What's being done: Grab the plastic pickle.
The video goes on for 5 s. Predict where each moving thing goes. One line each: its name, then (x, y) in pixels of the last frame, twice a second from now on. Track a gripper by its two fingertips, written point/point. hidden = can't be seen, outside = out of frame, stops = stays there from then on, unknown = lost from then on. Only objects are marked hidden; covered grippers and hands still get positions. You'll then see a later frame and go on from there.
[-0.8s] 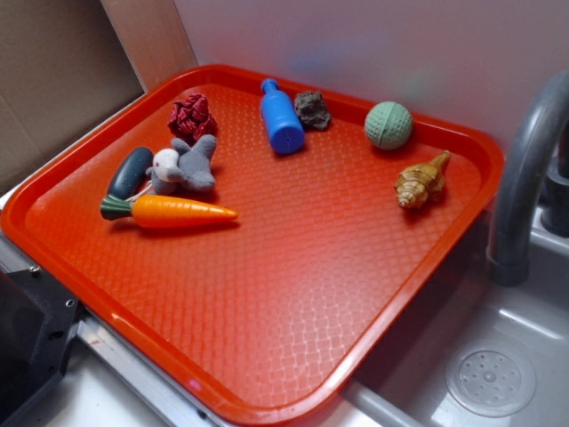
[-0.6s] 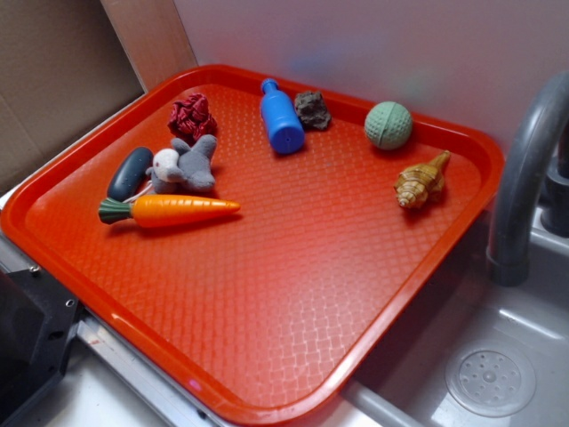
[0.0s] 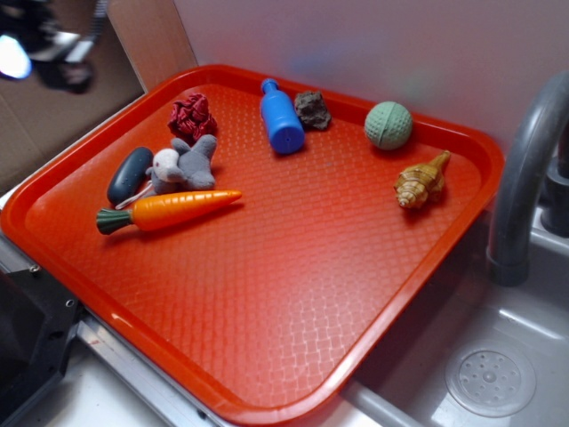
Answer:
dark green plastic pickle: (129, 175) (129, 176) (128, 177) (129, 178) (130, 181) (108, 205) (87, 228) stops
orange plastic carrot: (166, 210) (166, 211) (167, 217) (171, 216) (172, 216) (184, 237) (222, 253) (253, 227) (260, 192) (292, 192) (338, 186)
gray plush bunny: (182, 167) (184, 168) (193, 171) (207, 171) (209, 169) (207, 169) stops
robot's right gripper: outside/(52, 64) (93, 136)/(143, 131) (106, 158)/(157, 164) (111, 159)/(162, 169) (135, 159)/(162, 168) (123, 151)/(146, 157) (98, 40)/(112, 41) outside (48, 89)/(82, 96) (55, 187)/(99, 206) (78, 220)/(115, 239)

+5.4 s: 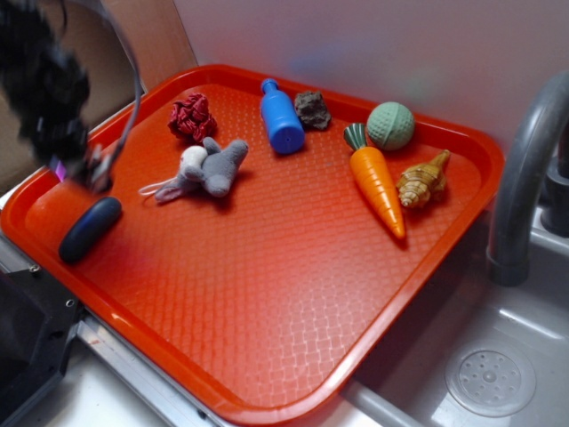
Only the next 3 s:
dark green plastic pickle: (90, 229) (87, 228) (87, 228) (95, 235) (108, 246) (112, 160) (116, 74)
robot's right gripper: (79, 189)/(101, 199) (105, 44)/(118, 46) (89, 121)/(118, 128) (98, 208)/(141, 217) (106, 225)/(140, 233) (108, 223)/(135, 230) (116, 121)/(144, 125)

